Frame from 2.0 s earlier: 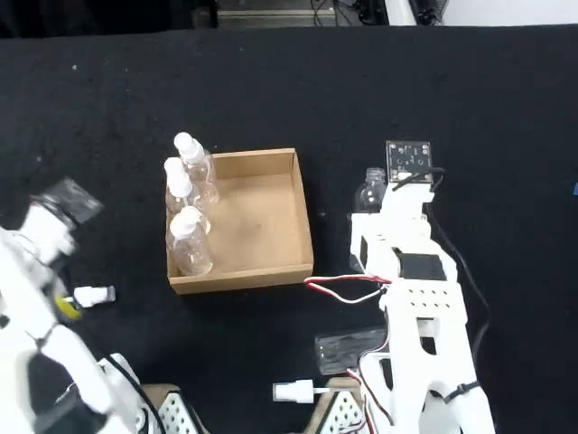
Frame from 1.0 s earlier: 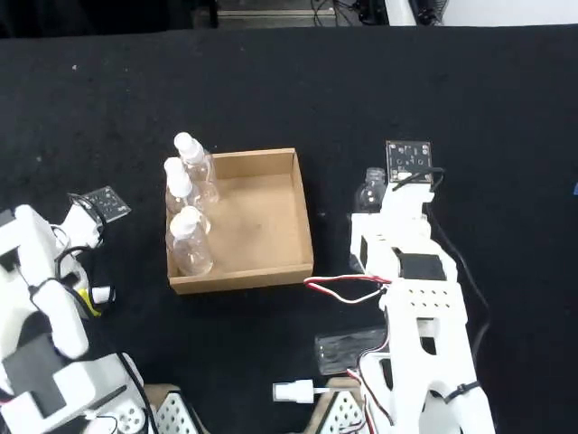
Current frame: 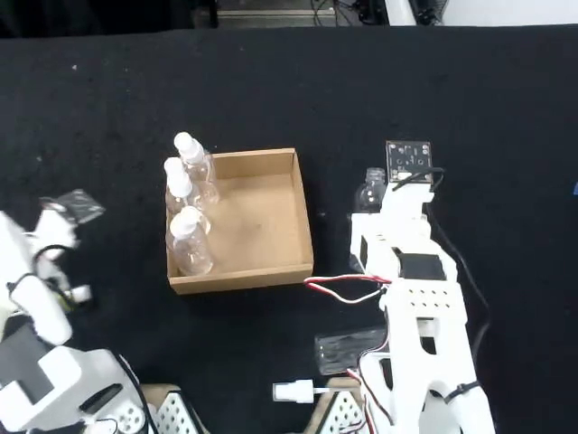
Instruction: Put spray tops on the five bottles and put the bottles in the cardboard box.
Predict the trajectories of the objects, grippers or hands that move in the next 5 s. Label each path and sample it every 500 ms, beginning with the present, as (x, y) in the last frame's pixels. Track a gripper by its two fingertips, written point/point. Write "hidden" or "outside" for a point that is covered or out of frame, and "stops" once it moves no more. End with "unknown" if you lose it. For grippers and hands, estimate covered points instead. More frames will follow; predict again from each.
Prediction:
white spray top: (61, 299) (51, 304) (40, 309) (45, 315) (47, 314) (32, 273) (12, 210) hidden hidden hidden (260, 367)
clear plastic bottle: (370, 220) (370, 220) (370, 220) (370, 220) (370, 220) (372, 212) (376, 199) (364, 194) (343, 193) (331, 195) (346, 198)
left gripper: (63, 289)/(74, 308) (53, 295)/(70, 318) (42, 301)/(66, 328) (44, 305)/(69, 335) (46, 306)/(64, 329) (32, 270)/(52, 284) (12, 209)/(42, 216) (66, 155)/(103, 162) (168, 103)/(213, 116) (229, 72)/(266, 84) (219, 70)/(235, 74)
right gripper: (350, 217)/(390, 217) (350, 217)/(390, 217) (350, 217)/(390, 217) (350, 217)/(390, 217) (350, 217)/(390, 217) (351, 209)/(393, 208) (351, 195)/(399, 193) (338, 189)/(388, 184) (315, 188)/(366, 178) (302, 190)/(353, 177) (318, 192)/(368, 182)

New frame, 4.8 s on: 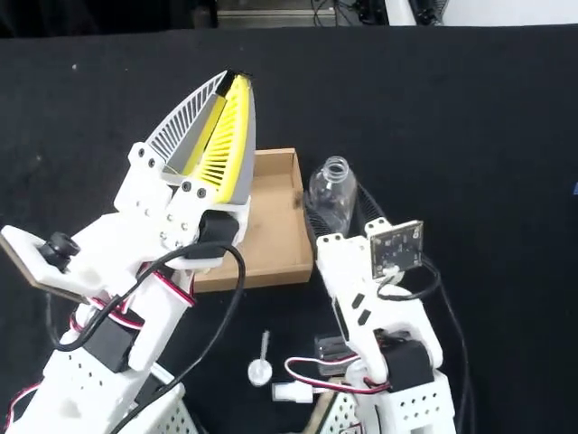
clear plastic bottle: (332, 198) (367, 197) (469, 203) (487, 236) (485, 247) stops
left gripper: (229, 71)/(247, 76) (204, 69)/(217, 71) (245, 249)/(243, 268) (253, 328)/(250, 347) (250, 350)/(249, 364) (243, 351)/(242, 366) (216, 328)/(221, 352) (252, 343)/(251, 378) (264, 354)/(257, 395) (263, 359)/(258, 389) (263, 363)/(259, 379)
right gripper: (303, 193)/(354, 180) (339, 191)/(390, 185) (446, 199)/(490, 210) (469, 230)/(506, 246) (469, 240)/(504, 256) stops

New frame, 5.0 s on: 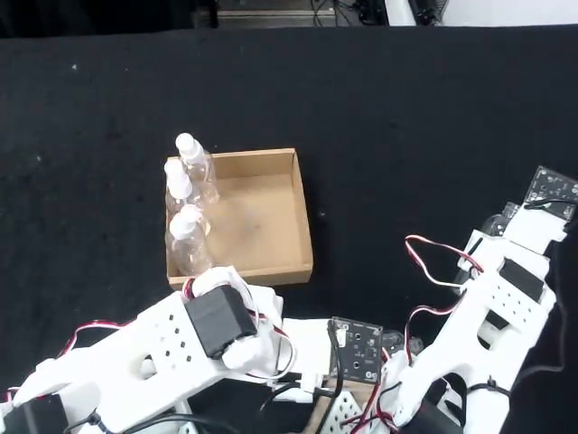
white spray top: hidden hidden hidden hidden (16, 237) hidden hidden hidden (1, 288) (10, 280) (47, 248)
clear plastic bottle: (485, 248) (485, 248) (470, 241) (444, 230) (419, 220) (404, 225) (388, 229) (378, 232) stops
left gripper: (263, 363)/(259, 379) (263, 340)/(261, 358) (204, 306)/(204, 316) (104, 264)/(107, 262) (5, 222)/(11, 208) outside outside outside outside outside (2, 255)/(22, 242)
right gripper: (469, 241)/(504, 257) (469, 241)/(504, 257) (453, 233)/(490, 247) (428, 221)/(466, 231) (403, 209)/(442, 214) (387, 215)/(425, 219) (372, 221)/(409, 224) (361, 225)/(398, 227) stops

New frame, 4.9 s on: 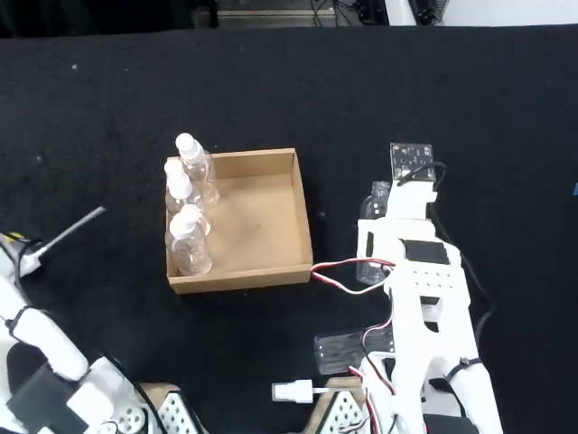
white spray top: (47, 248) (49, 248) (51, 249) (52, 249) (52, 256) (67, 284) (67, 283) (65, 285) (62, 291) (67, 290) (72, 289)
left gripper: (2, 254)/(23, 239) (2, 261)/(21, 256) (6, 260)/(26, 268) (9, 258)/(30, 272) (8, 254)/(23, 269) (27, 271)/(68, 261) (28, 273)/(71, 258) (32, 269)/(71, 255) (38, 261)/(70, 251) (50, 263)/(85, 267) (55, 262)/(91, 270)

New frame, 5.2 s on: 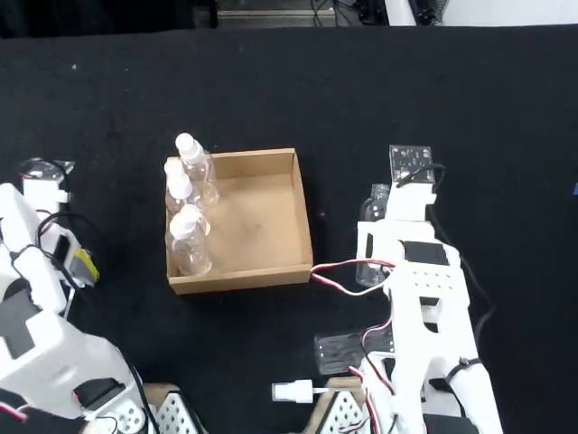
white spray top: (73, 290) hidden hidden (41, 268) (61, 250) (88, 265) (91, 268) stops
clear plastic bottle: (374, 236) (374, 236) (374, 236) (387, 229) (426, 231) (470, 259) (483, 268) (489, 274) (480, 277) (476, 280) (478, 283)
left gripper: (61, 265)/(98, 278) (68, 266)/(96, 274) (60, 254)/(83, 258) (41, 219)/(64, 218) (46, 207)/(69, 198) (62, 229)/(84, 216) (64, 232)/(88, 219) stops
right gripper: (357, 229)/(394, 231) (357, 229)/(394, 231) (357, 229)/(394, 231) (369, 223)/(407, 225) (409, 225)/(447, 231) (456, 249)/(492, 259) (466, 258)/(503, 266) (468, 267)/(508, 274) (459, 271)/(504, 272) (455, 275)/(499, 269) (456, 281)/(496, 270)

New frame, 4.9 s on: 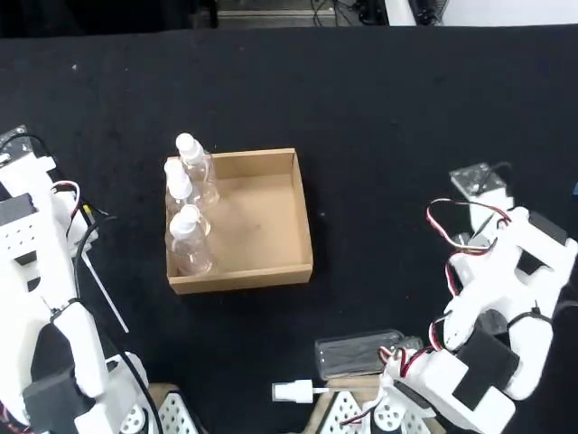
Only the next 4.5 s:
white spray top: (92, 269) (92, 269) (92, 270) (92, 270) (92, 270) (75, 234) (111, 193) (182, 150) (253, 108) (287, 84)
clear plastic bottle: (478, 283) (478, 284) (477, 283) (477, 280) (476, 276) (390, 208) (346, 188) (332, 199) (317, 210) (312, 214)
left gripper: (65, 233)/(89, 220) (65, 233)/(89, 220) (65, 233)/(89, 220) (65, 234)/(89, 220) (65, 234)/(89, 221) (46, 185)/(69, 170) (85, 141)/(110, 129) (164, 100)/(192, 95) (242, 60)/(274, 61) (279, 37)/(312, 42)
right gripper: (456, 280)/(496, 269) (457, 282)/(495, 270) (457, 281)/(494, 269) (455, 277)/(493, 264) (454, 272)/(492, 259) (361, 199)/(408, 188) (314, 176)/(364, 165) (299, 188)/(346, 173) (283, 200)/(328, 180) (277, 205)/(321, 184)

